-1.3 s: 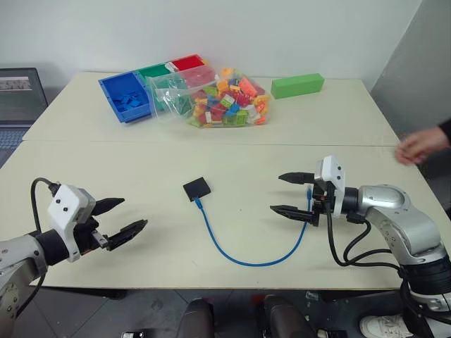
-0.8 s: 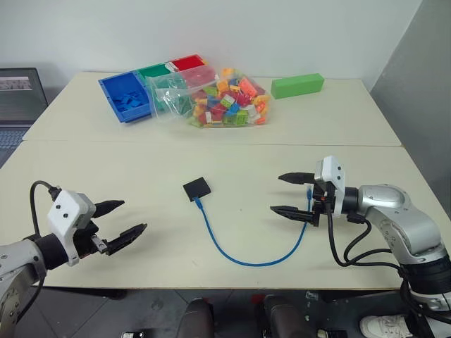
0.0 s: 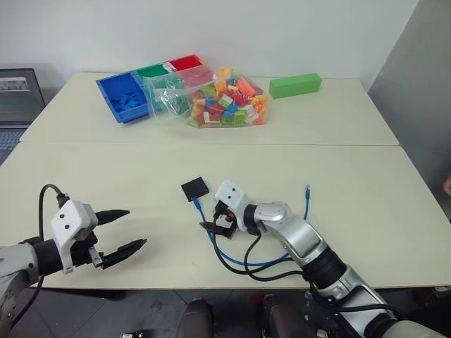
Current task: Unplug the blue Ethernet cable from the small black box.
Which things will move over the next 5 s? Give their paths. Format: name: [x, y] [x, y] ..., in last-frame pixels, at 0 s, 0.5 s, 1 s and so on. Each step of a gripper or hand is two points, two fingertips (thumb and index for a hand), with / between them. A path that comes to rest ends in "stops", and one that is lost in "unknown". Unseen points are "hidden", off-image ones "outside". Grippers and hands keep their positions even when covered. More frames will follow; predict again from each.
small black box: [197, 189] [195, 189] [192, 189] [192, 190] [190, 193] [185, 193] [188, 195] [191, 198] [193, 196] stops
blue Ethernet cable: [255, 237] [256, 236] [256, 235] [272, 228] [288, 221] [286, 219] [287, 220] [289, 222] stops
left gripper: [130, 212]/[147, 240] [133, 207]/[150, 234] [134, 202]/[152, 229] [151, 192]/[165, 212] [181, 187]/[191, 201] [186, 189]/[194, 199] [189, 191]/[195, 199] [192, 193]/[197, 200] [194, 191]/[198, 199] stops
right gripper: [216, 199]/[199, 223] [211, 199]/[199, 215] [208, 201]/[203, 208] [213, 197]/[212, 202] [216, 192]/[216, 198] [212, 192]/[214, 198] [212, 189]/[216, 206] [216, 187]/[216, 212] [216, 190]/[212, 214] [209, 193]/[205, 214] [207, 194]/[204, 209]
human hand: [447, 192]/[444, 187] [447, 194]/[442, 190] [447, 199]/[443, 196] [446, 201]/[441, 198] [440, 199]/[435, 196] [440, 199]/[435, 197] [444, 202]/[439, 199] [447, 204]/[442, 200] outside outside outside

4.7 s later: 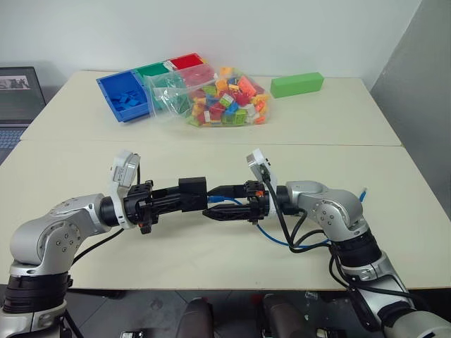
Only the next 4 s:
small black box: [193, 194] [194, 195] [194, 197] [191, 199] [183, 196] [172, 184] [154, 161] [152, 169] [154, 170]
blue Ethernet cable: [292, 221] [292, 222] [292, 224] [297, 224] [317, 213] [327, 209] [331, 210] stops
left gripper: [195, 189]/[199, 198] [195, 190]/[199, 199] [195, 192]/[199, 201] [193, 194]/[197, 202] [184, 191]/[188, 199] [173, 179]/[178, 186] [153, 156]/[161, 161] [144, 165]/[170, 168] [128, 184]/[156, 195]
right gripper: [206, 193]/[202, 213] [207, 195]/[205, 206] [210, 200]/[208, 206] [221, 197]/[220, 202] [256, 170]/[254, 174] [262, 157]/[256, 168] [243, 154]/[231, 181] [240, 162]/[228, 190] [257, 174]/[247, 201]

